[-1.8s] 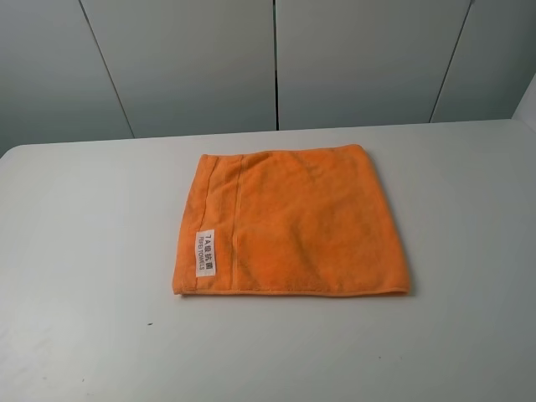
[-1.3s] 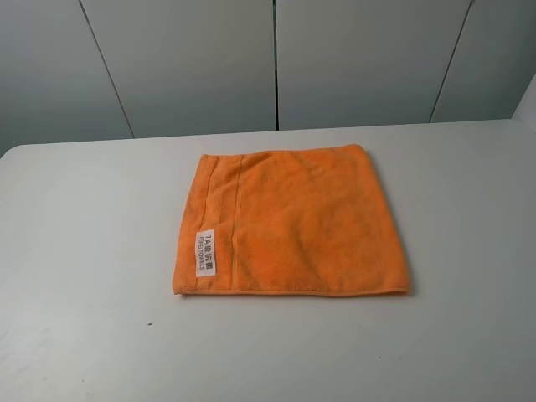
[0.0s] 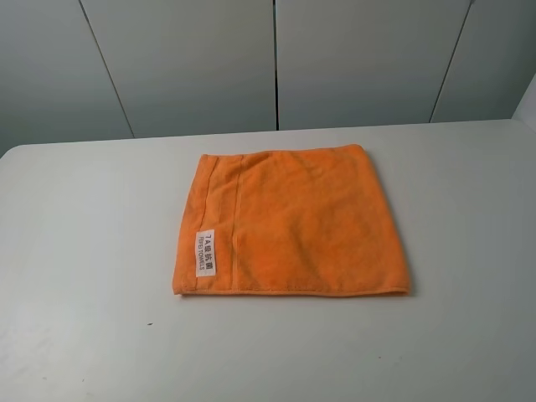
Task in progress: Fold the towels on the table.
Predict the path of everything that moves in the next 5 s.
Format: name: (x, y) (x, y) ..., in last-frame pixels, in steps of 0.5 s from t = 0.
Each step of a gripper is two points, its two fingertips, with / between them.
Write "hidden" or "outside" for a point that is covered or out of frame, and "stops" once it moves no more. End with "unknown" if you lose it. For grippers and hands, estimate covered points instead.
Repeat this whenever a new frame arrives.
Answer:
left gripper: outside outside outside (100, 177)/(67, 123) (152, 203)/(133, 149) (149, 242)/(139, 183) (143, 251)/(135, 192) (134, 255)/(133, 204) (142, 271)/(149, 221) (156, 279)/(161, 229) (176, 286)/(180, 234)
right gripper: outside outside (519, 164)/(531, 100) (441, 174)/(502, 99) (400, 202)/(439, 116) (395, 259)/(409, 186) (370, 257)/(379, 179) (377, 290)/(368, 216) (372, 295)/(360, 226) (369, 293)/(359, 228) (379, 293)/(365, 233)

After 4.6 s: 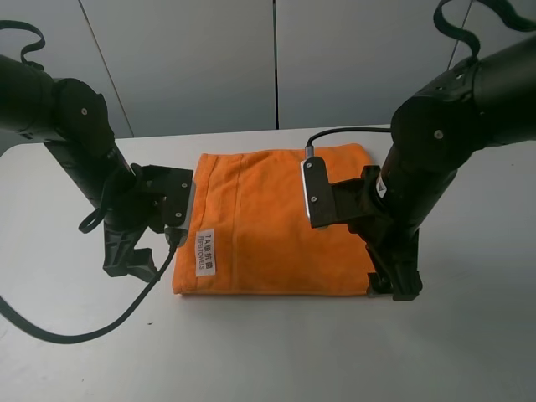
left gripper: (157, 280)/(162, 229) (178, 286)/(182, 234) (191, 293)/(195, 242) (192, 312)/(199, 259) (191, 320)/(199, 267) (195, 318)/(201, 265) (198, 316)/(203, 263) (199, 315)/(204, 263) (200, 309)/(205, 264) (203, 297)/(206, 265) (205, 284)/(207, 267)
right gripper: (368, 292)/(358, 228) (380, 294)/(365, 234) (383, 307)/(368, 245) (386, 314)/(371, 252) (388, 315)/(374, 252) (390, 320)/(376, 257) (393, 325)/(378, 261) (392, 325)/(377, 261) (389, 319)/(377, 263) (385, 305)/(377, 267) (381, 292)/(378, 272)

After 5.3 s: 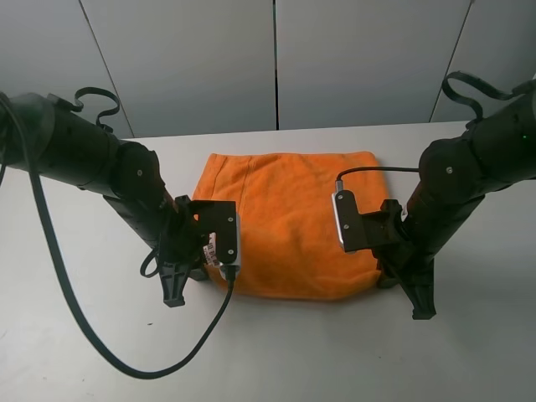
orange towel: (291, 225) (288, 220) (282, 215) (280, 211) (278, 207) (274, 204) (270, 201) stops
left gripper: (206, 277)/(208, 268) (199, 272)/(199, 263) (185, 261)/(184, 252) (177, 236)/(175, 228) (172, 211)/(170, 203) (174, 197)/(172, 190) (176, 183)/(174, 177) (179, 176)/(177, 171) (183, 174)/(180, 169) (184, 180)/(182, 175) (184, 190)/(175, 168)
right gripper: (379, 285)/(378, 274) (380, 253)/(382, 241) (382, 234)/(385, 221) (381, 209)/(385, 198) (378, 184)/(381, 175) (367, 180)/(370, 172) (357, 176)/(359, 169) (352, 174)/(355, 168) (352, 174)/(354, 168) (350, 176)/(353, 169) (354, 188)/(354, 163)

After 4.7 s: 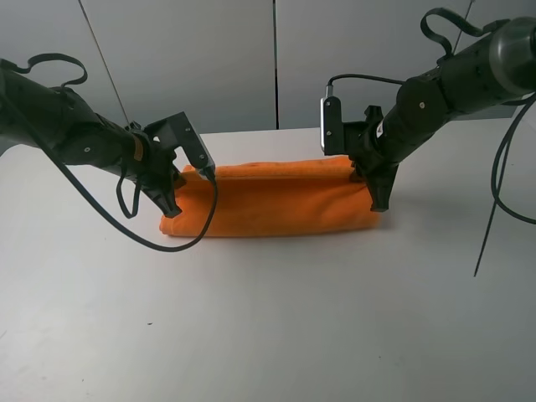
left gripper: (185, 183)/(183, 178) (184, 196)/(170, 160) (186, 188)/(166, 146) (160, 179)/(138, 149) (165, 203)/(141, 178) (167, 208)/(141, 194) (170, 207)/(141, 196) (173, 198)/(142, 190) (175, 205)/(141, 198) (175, 208)/(140, 202) (176, 210)/(139, 205)
right gripper: (350, 178)/(353, 171) (357, 194)/(355, 157) (353, 176)/(358, 134) (349, 182)/(378, 158) (345, 192)/(396, 181) (334, 188)/(384, 190) (337, 189)/(386, 196) (338, 184)/(387, 191) (333, 186)/(380, 195) (325, 187)/(375, 196) (316, 189)/(369, 197)

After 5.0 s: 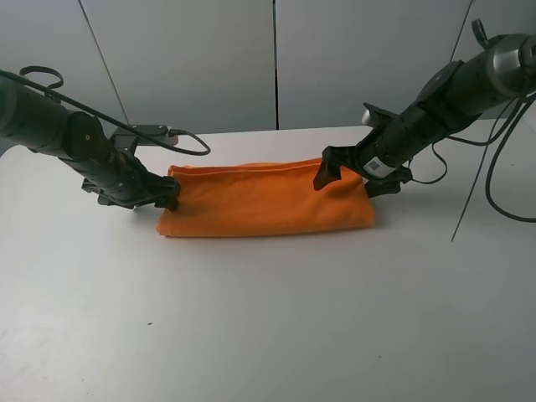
orange towel: (265, 199) (265, 199) (261, 197) (249, 193) (228, 191) (217, 194) (216, 198) (217, 201) (214, 202) (213, 211) (213, 209)
left gripper: (176, 210)/(139, 205) (176, 210)/(139, 205) (176, 210)/(139, 205) (176, 210)/(139, 205) (176, 210)/(139, 205) (176, 210)/(139, 205) (176, 210)/(139, 205) (175, 210)/(138, 205) (163, 199)/(121, 195) (126, 111)/(74, 110) (111, 73)/(55, 69)
right gripper: (316, 189)/(368, 197) (310, 191)/(358, 196) (306, 182)/(335, 184) (285, 170)/(301, 172) (240, 162)/(255, 166) (212, 164)/(226, 167) (210, 173)/(224, 176) (212, 179)/(225, 182) (213, 188)/(225, 191) (189, 182)/(231, 195) (147, 170)/(196, 201)

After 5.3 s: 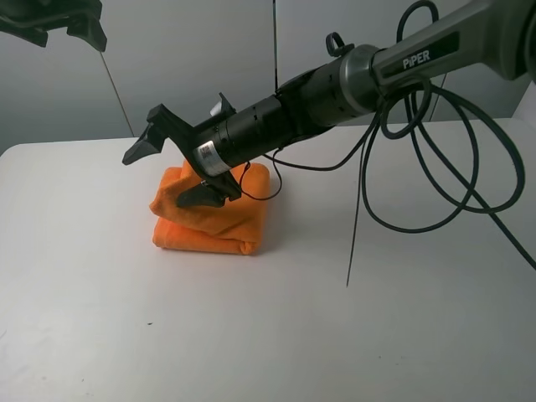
left gripper: (103, 51)/(44, 46) (105, 54)/(47, 51) (83, 42)/(25, 38) (55, 28)/(0, 21) outside outside outside outside outside outside outside
right gripper: (124, 163)/(177, 203) (126, 192)/(179, 223) (162, 180)/(216, 202) (268, 152)/(313, 168) (452, 152)/(472, 168) outside outside outside outside outside outside

